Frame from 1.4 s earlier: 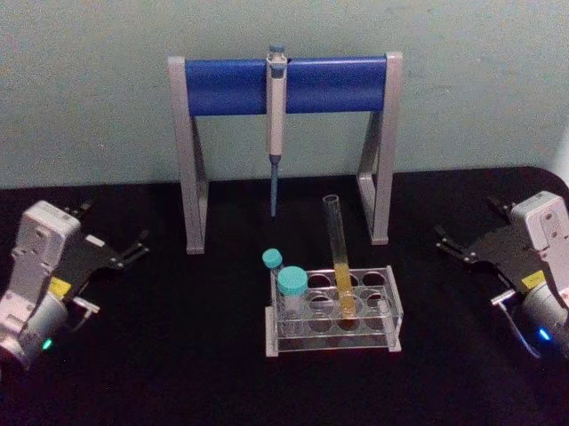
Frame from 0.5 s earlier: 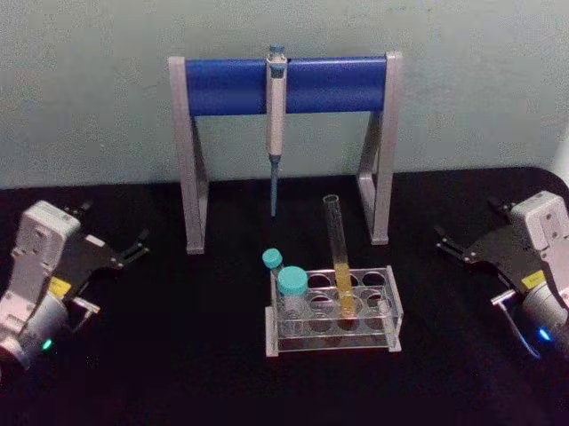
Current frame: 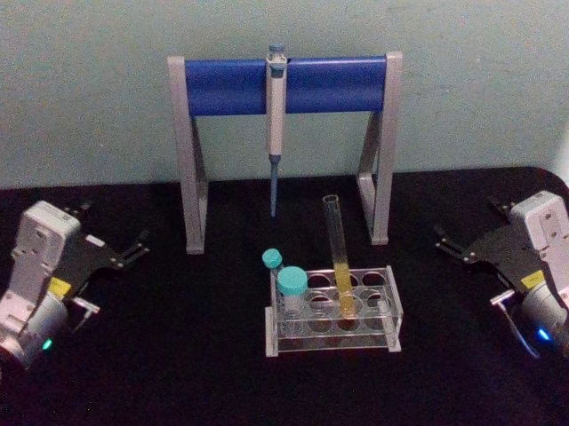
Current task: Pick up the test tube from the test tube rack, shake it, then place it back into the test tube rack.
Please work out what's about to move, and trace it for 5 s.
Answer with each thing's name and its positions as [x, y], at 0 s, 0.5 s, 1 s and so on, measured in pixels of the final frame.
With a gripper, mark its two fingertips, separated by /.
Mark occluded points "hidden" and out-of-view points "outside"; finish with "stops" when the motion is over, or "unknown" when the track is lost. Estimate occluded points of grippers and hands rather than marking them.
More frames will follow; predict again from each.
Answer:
robot's right gripper: [441, 227]/[492, 199] [436, 226]/[486, 197] [423, 219]/[472, 188] [390, 224]/[434, 187] [349, 238]/[387, 197] [327, 233]/[363, 196] [317, 234]/[349, 200] [315, 234]/[346, 200] stops

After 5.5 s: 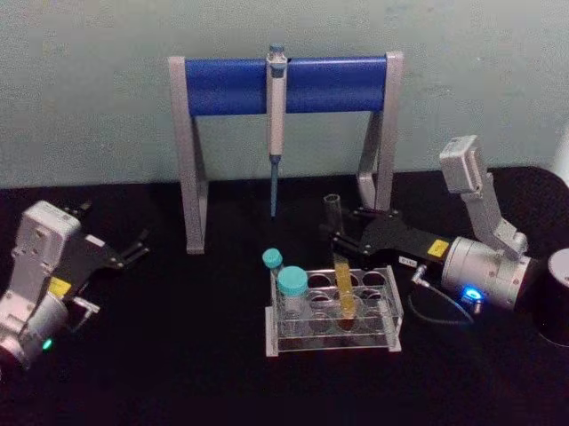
glass test tube with yellow liquid: [340, 261] [344, 258] [344, 258] [354, 232] [364, 206] [362, 196] [347, 208] [375, 220] [387, 209] [380, 183] [360, 208]
robot's right gripper: [324, 226]/[338, 210] [329, 223]/[336, 214] [329, 223]/[336, 214] [336, 209]/[343, 200] [358, 172]/[367, 163] [359, 165]/[368, 156] [337, 176]/[345, 165] [360, 199]/[366, 187] [397, 175]/[406, 165] [373, 151]/[382, 142] [339, 169]/[346, 158]

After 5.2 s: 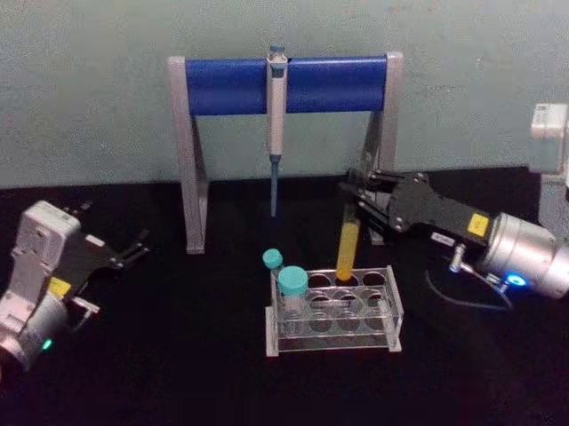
glass test tube with yellow liquid: [352, 217] [381, 206] [379, 200] [355, 198] [373, 211] [386, 197] [372, 195] [357, 209] [355, 215] [352, 222] [349, 230]
robot's right gripper: [343, 182]/[349, 171] [378, 185]/[385, 174] [378, 154]/[387, 144] [343, 160]/[351, 150] [357, 190]/[364, 178] [379, 166]/[389, 155] [361, 152]/[370, 142] [350, 178]/[357, 167] [347, 184]/[354, 173] [343, 192]/[350, 181] [338, 201]/[344, 191]

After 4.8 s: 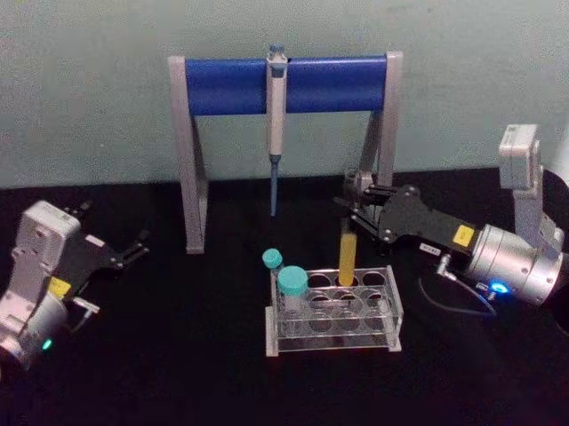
glass test tube with yellow liquid: [349, 227] [348, 234] [345, 243] [342, 250] [341, 255] [341, 257] [341, 259] [340, 261] stops
robot's right gripper: [339, 198]/[346, 188] [336, 205]/[343, 195] [333, 214]/[340, 204] [329, 221]/[336, 211] [327, 227]/[333, 218] [327, 230]/[333, 220] [326, 230]/[333, 220] [323, 233]/[334, 217] [317, 242]/[339, 208] [322, 228]/[351, 187] [384, 161]/[430, 133]

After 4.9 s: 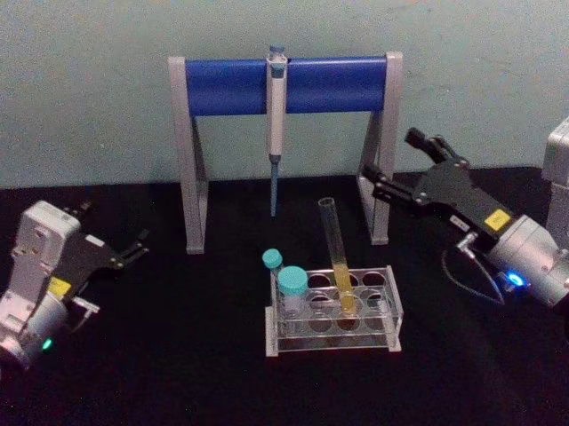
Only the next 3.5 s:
robot's right gripper: [366, 166]/[408, 132] [413, 212]/[462, 194] [411, 237]/[458, 220] stops

